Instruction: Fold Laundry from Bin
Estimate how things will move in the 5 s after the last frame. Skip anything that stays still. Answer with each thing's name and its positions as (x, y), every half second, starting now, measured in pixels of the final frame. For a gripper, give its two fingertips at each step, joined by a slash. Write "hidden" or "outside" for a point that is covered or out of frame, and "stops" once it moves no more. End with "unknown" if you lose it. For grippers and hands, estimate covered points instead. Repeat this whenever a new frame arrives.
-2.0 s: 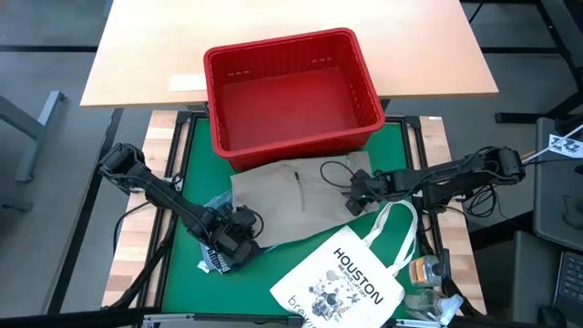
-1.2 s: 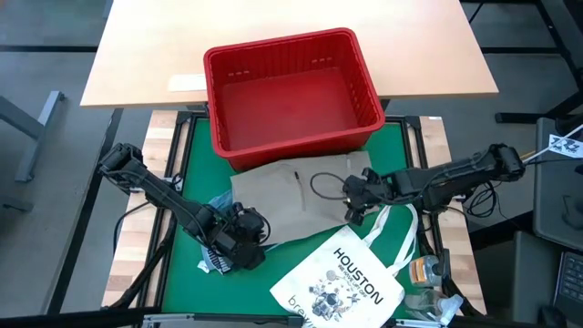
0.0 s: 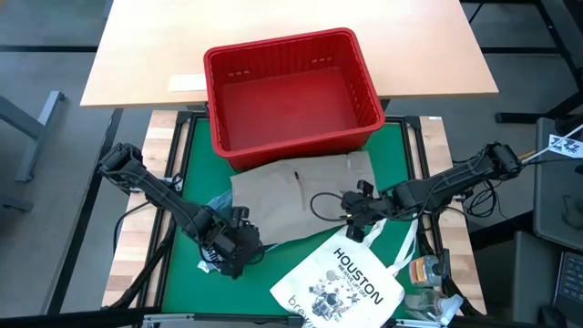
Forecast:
robot's left gripper: (254, 237)/(252, 250) (252, 234)/(251, 249) (246, 227)/(244, 240) (250, 236)/(250, 236) (256, 227)/(256, 227) (248, 220)/(248, 221) (251, 218)/(251, 219) (249, 217)/(249, 224) (235, 230)/(233, 239) (243, 230)/(240, 238) (242, 222)/(238, 229)
robot's right gripper: (341, 216)/(343, 207) (340, 216)/(343, 207) (340, 216)/(343, 207) (332, 220)/(334, 211) (303, 227)/(303, 217) (284, 228)/(286, 218) (259, 224)/(262, 214) (255, 216)/(256, 213) (255, 207)/(256, 207) stops

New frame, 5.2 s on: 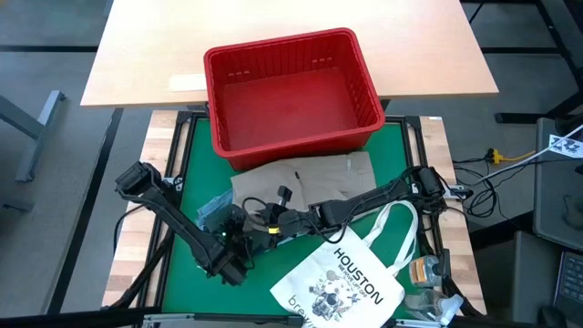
robot's left gripper: (241, 218)/(238, 225) (243, 220)/(242, 222) (243, 223)/(243, 223) (243, 222)/(243, 222) (242, 221)/(242, 221) (242, 222)/(242, 222) (243, 222)/(243, 222) (247, 224)/(247, 224) (250, 229)/(250, 229) (251, 230)/(251, 230) (246, 221)/(246, 230)
robot's right gripper: (255, 209)/(255, 209) (255, 209)/(255, 209) (255, 209)/(255, 209) (254, 216)/(254, 214) (253, 228)/(253, 227) (252, 233)/(254, 222) (255, 235)/(257, 219) (256, 235)/(258, 219) (252, 229)/(255, 215) (253, 223)/(254, 222) (264, 226)/(264, 226)

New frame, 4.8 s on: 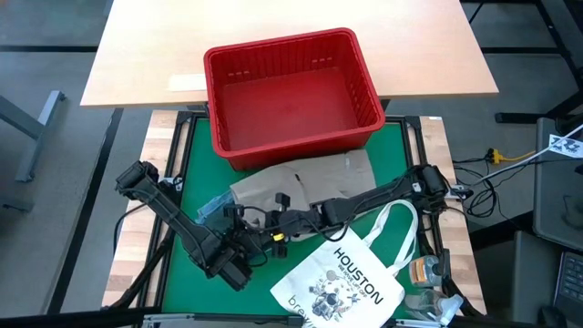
beige shorts: (303, 195) (309, 198) (319, 207) (321, 206) (323, 206) (324, 206) (326, 206) (328, 206) (328, 206) (334, 212) (340, 223)
robot's left gripper: (250, 226)/(251, 232) (243, 224)/(243, 233) (247, 228)/(248, 237) (253, 231)/(254, 240) (263, 243)/(263, 253) (266, 237)/(267, 247) (271, 233)/(270, 251) (274, 233)/(274, 250) (278, 237)/(278, 247) (281, 242)/(281, 243) (288, 263)/(288, 264)
robot's right gripper: (258, 225)/(258, 224) (277, 237)/(277, 236) (297, 251)/(297, 251) (302, 250)/(302, 250) (307, 252)/(307, 251) (307, 252)/(307, 251) (308, 252)/(308, 251) (308, 252)/(308, 251) (308, 252)/(308, 251) (318, 261)/(318, 261) (335, 286)/(335, 285)

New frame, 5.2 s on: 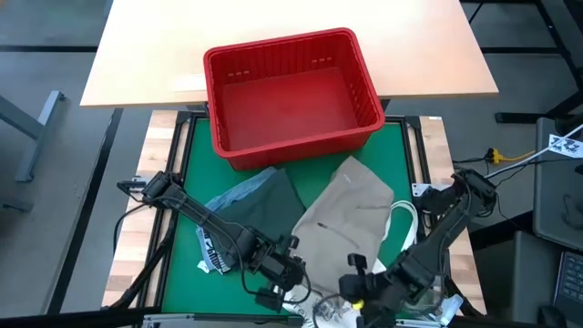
beige shorts: (342, 229) (343, 232) (343, 234) (340, 236) (340, 238) (343, 237) (343, 237) (343, 236) (343, 234) (343, 231) (349, 218)
robot's left gripper: (292, 277)/(292, 277) (295, 279)/(295, 280) (290, 277)/(290, 277) (280, 278)/(279, 279) (285, 273)/(285, 273) (302, 254)/(302, 255) (300, 253)/(300, 254) (300, 253)/(300, 254) (301, 253)/(301, 253) (302, 253)/(302, 254) (313, 232)/(312, 233)
robot's right gripper: (341, 298)/(341, 298) (349, 308)/(349, 307) (356, 314)/(356, 312) (359, 308)/(358, 298) (361, 311)/(360, 297) (359, 307)/(358, 299) (343, 305)/(343, 297) (336, 306)/(337, 292) (335, 317)/(336, 300) (326, 299)/(327, 289) (351, 258)/(351, 258)

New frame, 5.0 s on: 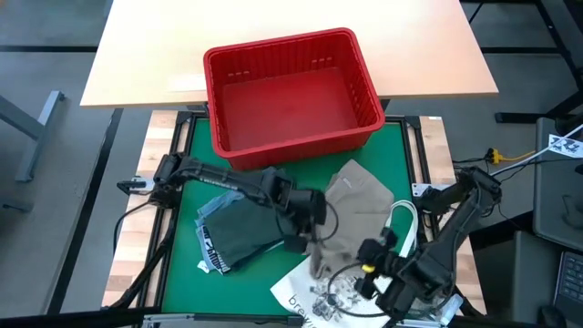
beige shorts: (349, 218) (352, 210) (353, 208) (353, 208) (353, 208) (353, 206) (354, 205) (354, 205) (355, 206) (360, 210) (365, 213)
robot's left gripper: (313, 232)/(312, 233) (347, 187)/(347, 187) (355, 177)/(355, 178) (356, 175)/(356, 176) (361, 159)/(361, 169) (337, 199)/(336, 208) (319, 222)/(319, 231) (328, 227)/(329, 235) (319, 217)/(320, 225) (318, 209)/(319, 215) (327, 213)/(327, 217)
robot's right gripper: (351, 258)/(351, 258) (375, 228)/(375, 228) (390, 211)/(391, 211) (394, 209)/(395, 208) (400, 219)/(409, 213) (384, 234)/(392, 226) (353, 260)/(356, 249) (348, 254)/(351, 244) (356, 261)/(358, 251) (369, 268)/(370, 259) (374, 271)/(374, 264)

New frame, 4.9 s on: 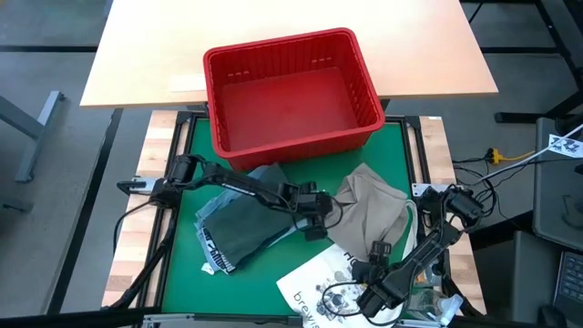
robot's left gripper: (325, 212)/(325, 216) (338, 209)/(339, 215) (352, 188)/(356, 198) (352, 185)/(358, 191) (356, 182)/(361, 187) (360, 182)/(362, 184) (357, 181)/(363, 187) (354, 185)/(360, 192) (353, 188)/(359, 195) (354, 197)/(360, 203) (363, 186)/(363, 187)

